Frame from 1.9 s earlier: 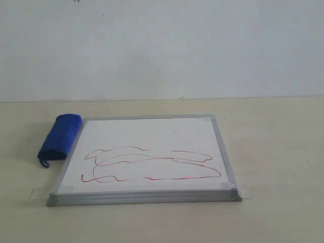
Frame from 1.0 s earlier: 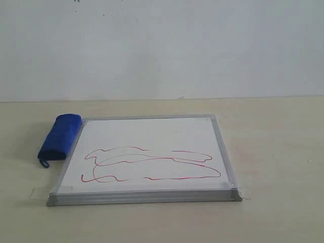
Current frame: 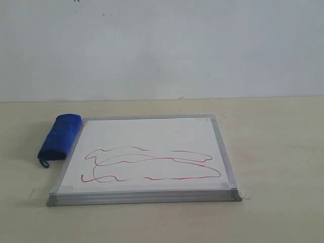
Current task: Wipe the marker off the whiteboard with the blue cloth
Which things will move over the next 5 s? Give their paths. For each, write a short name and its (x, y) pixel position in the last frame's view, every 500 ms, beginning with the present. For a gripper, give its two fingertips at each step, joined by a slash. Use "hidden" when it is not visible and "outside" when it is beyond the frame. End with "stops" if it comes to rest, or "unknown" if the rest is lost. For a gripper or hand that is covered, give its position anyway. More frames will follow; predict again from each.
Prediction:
robot's left gripper: outside outside outside outside/(2, 37) (33, 99)/(35, 100) (58, 110)/(60, 110) (42, 113)/(47, 112) (47, 110)/(75, 105) (41, 119)/(71, 118) (48, 135)/(77, 133) (47, 141)/(76, 138)

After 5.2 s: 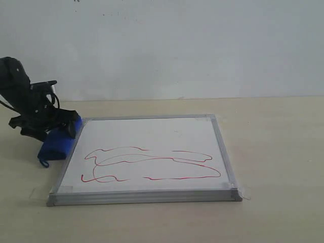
rolled blue cloth: (60, 137) (61, 138) (80, 140) (98, 141) (117, 143) (101, 140) (92, 144) (98, 146) (97, 150) (88, 154) (79, 158)
robot's left gripper: (48, 139)/(76, 137) (52, 141)/(72, 139) (56, 135)/(67, 134) (49, 97)/(61, 95) (111, 143)/(121, 145) (97, 141)/(108, 143) (84, 149)/(94, 150) (93, 152)/(103, 155) (83, 154)/(93, 156) (120, 164)/(129, 167) (73, 162)/(84, 164)

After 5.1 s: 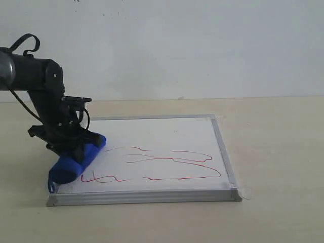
rolled blue cloth: (77, 158) (110, 170) (93, 171) (58, 174) (65, 165) (83, 153) (107, 147) (105, 146) (105, 147) (122, 147) (134, 152)
robot's left gripper: (69, 163)/(80, 165) (106, 176)/(115, 182) (95, 178)/(104, 183) (38, 175)/(47, 181) (74, 173)/(82, 178) (78, 154)/(87, 159) (92, 154)/(101, 157) (70, 148)/(80, 150) (111, 148)/(120, 152) (137, 149)/(146, 153) (91, 148)/(100, 153)

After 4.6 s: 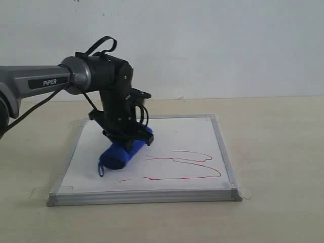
rolled blue cloth: (126, 147) (136, 153) (151, 160) (130, 157) (133, 163) (129, 170) (99, 172) (105, 173) (145, 174) (186, 175) (196, 164)
robot's left gripper: (125, 149)/(133, 153) (98, 150)/(106, 155) (164, 165)/(172, 172) (103, 150)/(111, 156) (146, 174)/(153, 183) (137, 174)/(144, 181) (83, 178)/(89, 185) (100, 180)/(105, 188) (144, 180)/(149, 189) (182, 179)/(188, 189) (212, 173)/(219, 181)

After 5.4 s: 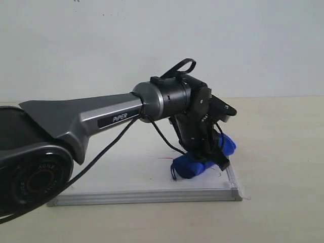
rolled blue cloth: (204, 156) (163, 144) (146, 144) (192, 152) (166, 141) (188, 145) (209, 150) (217, 152) (207, 145) (203, 146) (202, 155)
robot's left gripper: (200, 156)/(208, 163) (159, 144)/(166, 150) (133, 141)/(140, 146) (202, 156)/(210, 162) (160, 140)/(168, 145) (203, 151)/(211, 157) (206, 153)/(214, 159) (181, 146)/(190, 150) (220, 150)/(228, 156) (201, 147)/(209, 152) (236, 167)/(245, 173)

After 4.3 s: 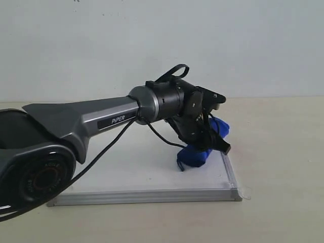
rolled blue cloth: (204, 143) (202, 152) (201, 160) (200, 166) (189, 164) (157, 163) (122, 168) (100, 171) (130, 166) (161, 161) (94, 167)
robot's left gripper: (200, 146)/(209, 151) (234, 160)/(243, 166) (215, 172)/(223, 178) (195, 168)/(203, 174) (185, 167)/(192, 172) (147, 170)/(154, 177) (78, 176)/(85, 183) (106, 176)/(114, 181) (182, 176)/(190, 182) (160, 163)/(168, 169) (67, 167)/(75, 173)

